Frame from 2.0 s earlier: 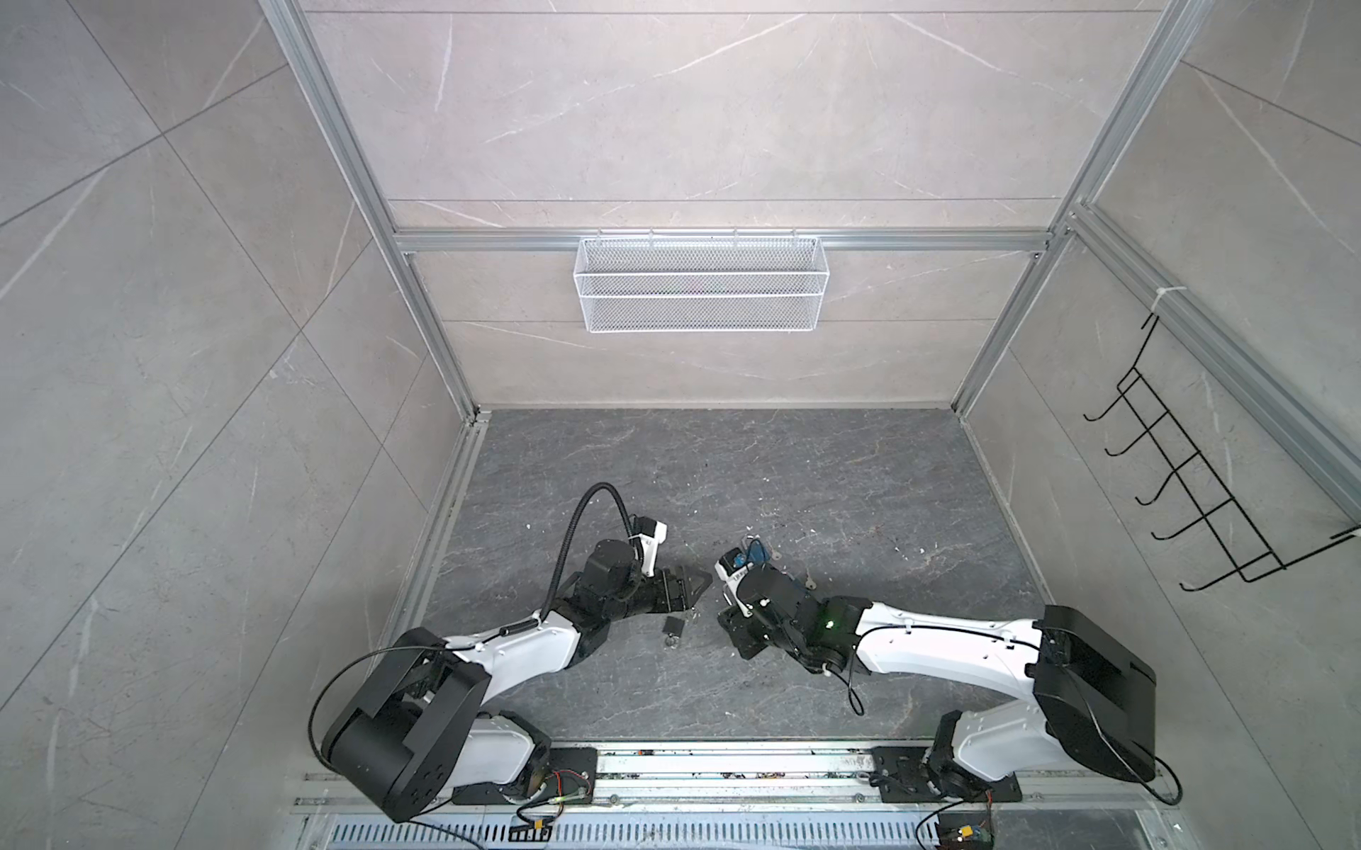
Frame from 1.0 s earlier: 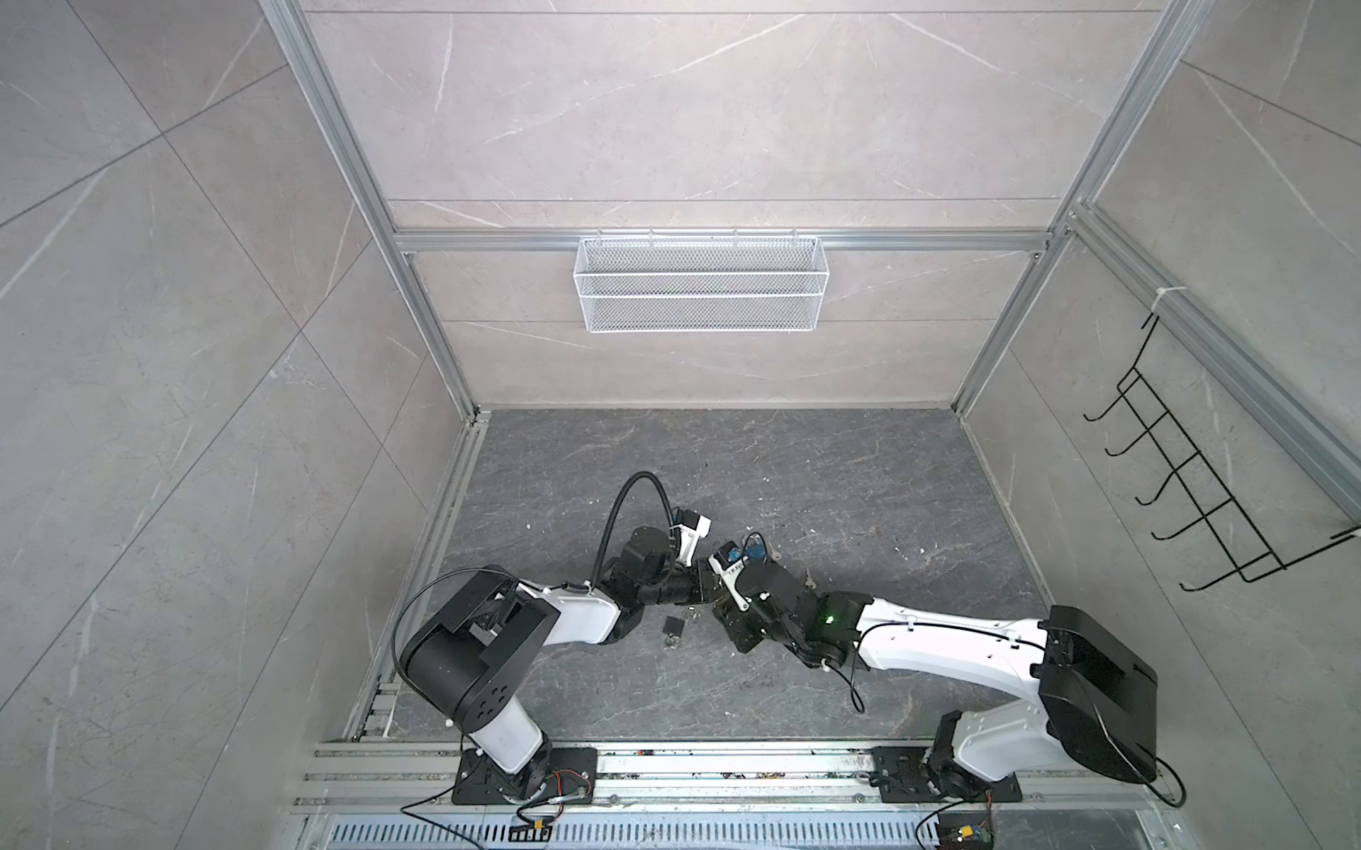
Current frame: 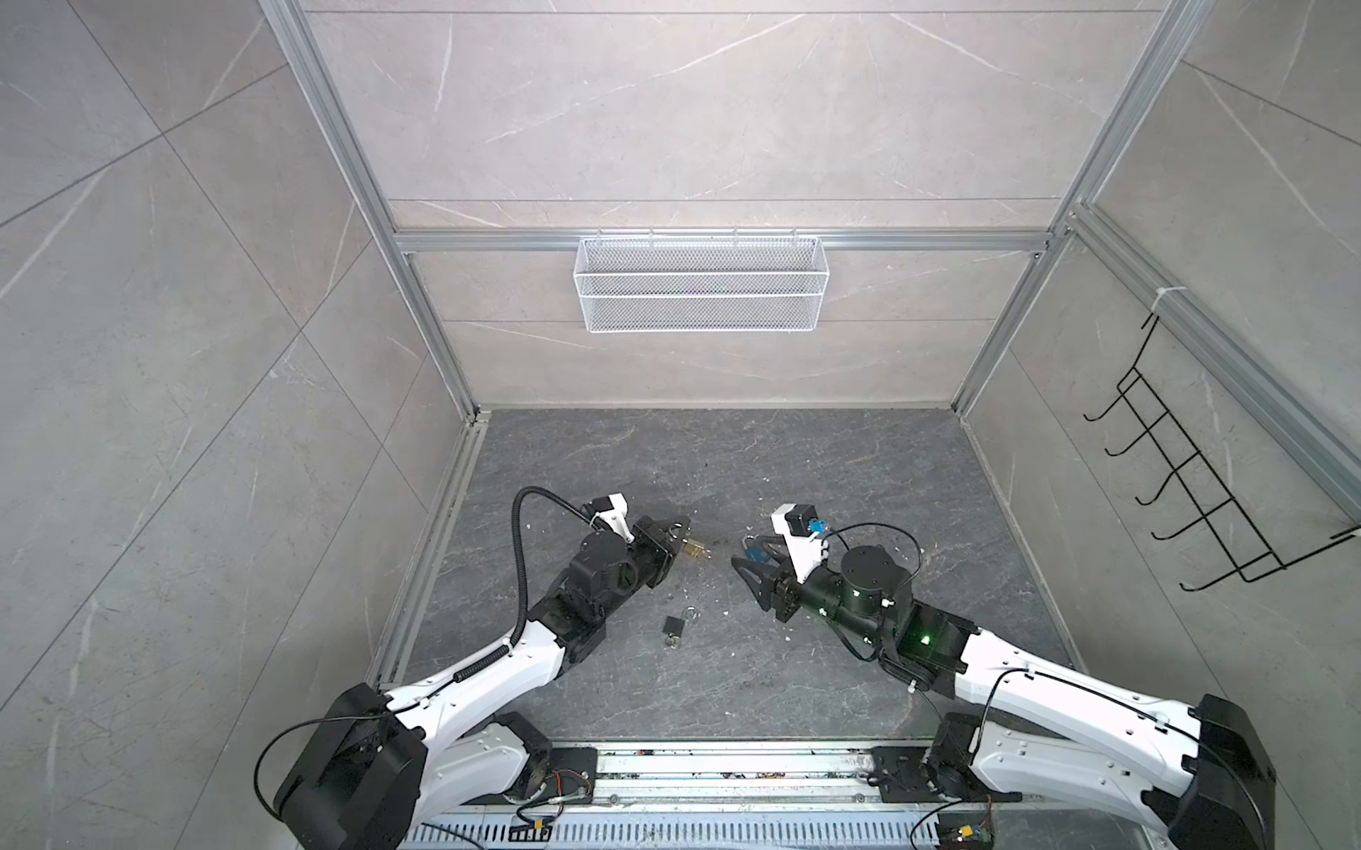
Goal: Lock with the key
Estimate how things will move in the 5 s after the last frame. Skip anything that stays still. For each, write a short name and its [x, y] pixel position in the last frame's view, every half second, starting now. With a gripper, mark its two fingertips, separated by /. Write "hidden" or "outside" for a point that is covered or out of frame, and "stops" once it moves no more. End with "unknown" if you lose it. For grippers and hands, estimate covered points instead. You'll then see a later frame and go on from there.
brass padlock: [695, 548] [700, 548] [704, 544] [708, 533] [734, 541] [740, 567] [736, 580] [738, 578] [741, 571] [745, 563] [749, 555]
silver key with ring: [678, 531] [680, 531] [687, 529] hidden hidden hidden hidden hidden hidden hidden [732, 555]
left gripper: [689, 523]/[685, 535] [693, 525]/[687, 538] [700, 523]/[693, 538] [698, 518]/[693, 533] [702, 528]/[697, 544] [713, 540]/[710, 554] [726, 551]/[731, 568] [732, 555]/[736, 567] [732, 552]/[734, 564] stops
right gripper: [734, 559]/[751, 586] [704, 567]/[725, 586] [700, 555]/[712, 567] [706, 538]/[715, 550] [735, 543]/[739, 554] [744, 561]/[744, 573] [742, 570]/[742, 581] [742, 567]/[744, 576] [746, 559]/[748, 570] [750, 553]/[751, 563] [755, 546]/[755, 557]

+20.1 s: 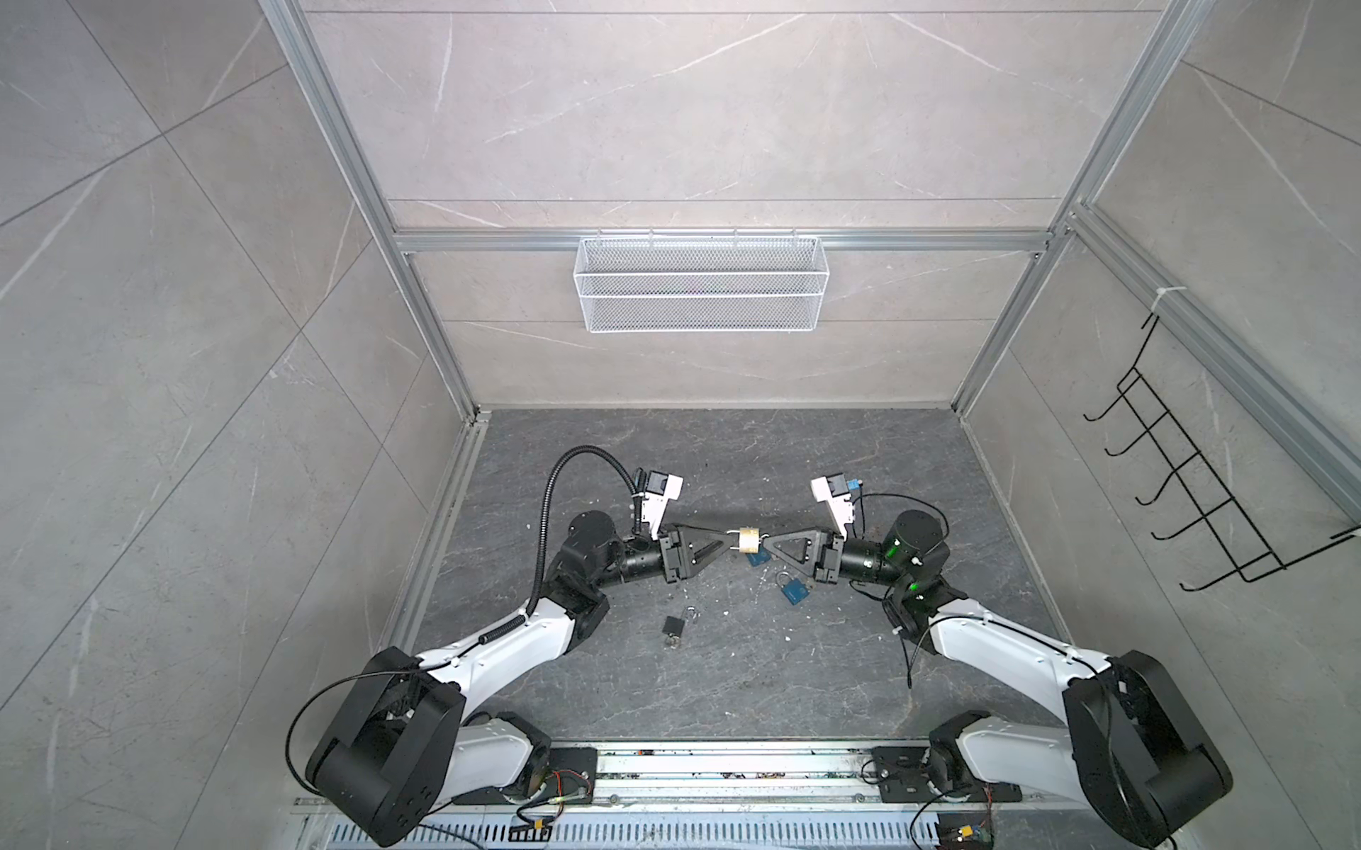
brass padlock: [749, 540] [741, 552] [740, 550] [740, 550] [740, 550] [740, 550] [742, 552] [737, 543] [731, 541] [725, 604] [737, 614]
silver key with ring: [729, 538] [721, 550] [719, 550] [721, 550] [721, 552] [721, 552] [723, 554] [718, 545] [714, 543] [695, 606] [691, 614]
left gripper: [727, 533]/[725, 546] [737, 543]/[737, 554] [744, 542]/[742, 552] [746, 544]/[744, 554] [746, 544]/[744, 555] [746, 544]/[744, 555] [746, 546]/[744, 558] [740, 537]/[738, 549] [736, 535]/[733, 546] [736, 600]/[726, 607] [750, 610]/[739, 614]
right gripper: [763, 538]/[766, 546] [753, 548]/[754, 556] [751, 546]/[751, 555] [751, 542]/[759, 557] [755, 542]/[759, 555] [753, 546]/[753, 557] [755, 546]/[756, 559] [761, 540]/[765, 551] [779, 542]/[782, 551] [785, 571]/[789, 582] [779, 598]/[787, 612]

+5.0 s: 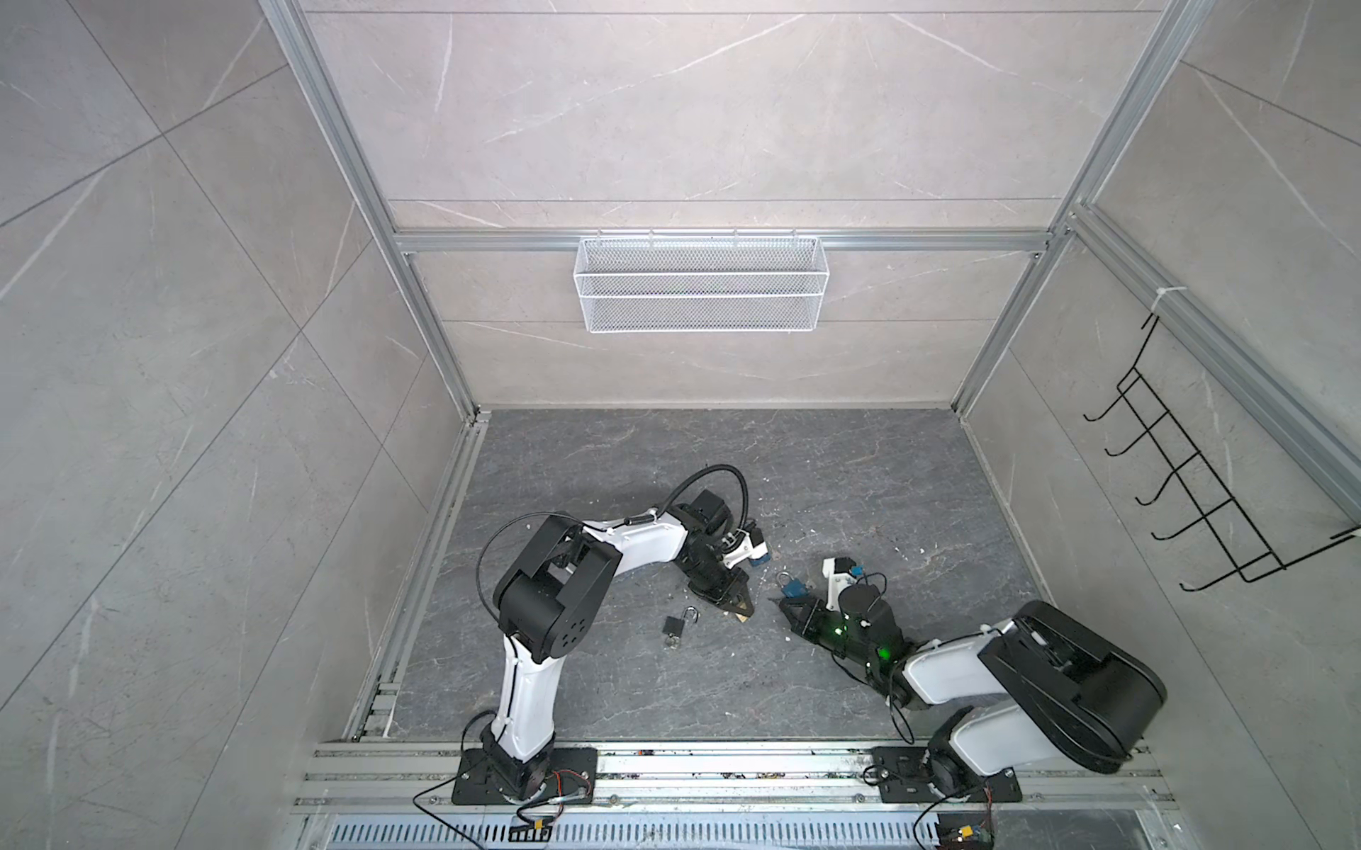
left gripper: [751, 610]/[740, 614] [761, 610]/[749, 612] [739, 591]/[724, 603] [717, 572]/[700, 595] [657, 584]/[644, 627] [634, 584]/[623, 635] [636, 590]/[625, 636] [638, 592]/[628, 637] [644, 594]/[633, 637] stops
right gripper: [778, 599]/[787, 614] [768, 595]/[776, 610] [754, 589]/[763, 608] [740, 582]/[751, 606] [666, 623]/[678, 642] [649, 610]/[661, 640] [631, 608]/[648, 635] [633, 615]/[652, 639] [651, 625]/[672, 650] [663, 623]/[679, 652] [666, 625]/[680, 654]

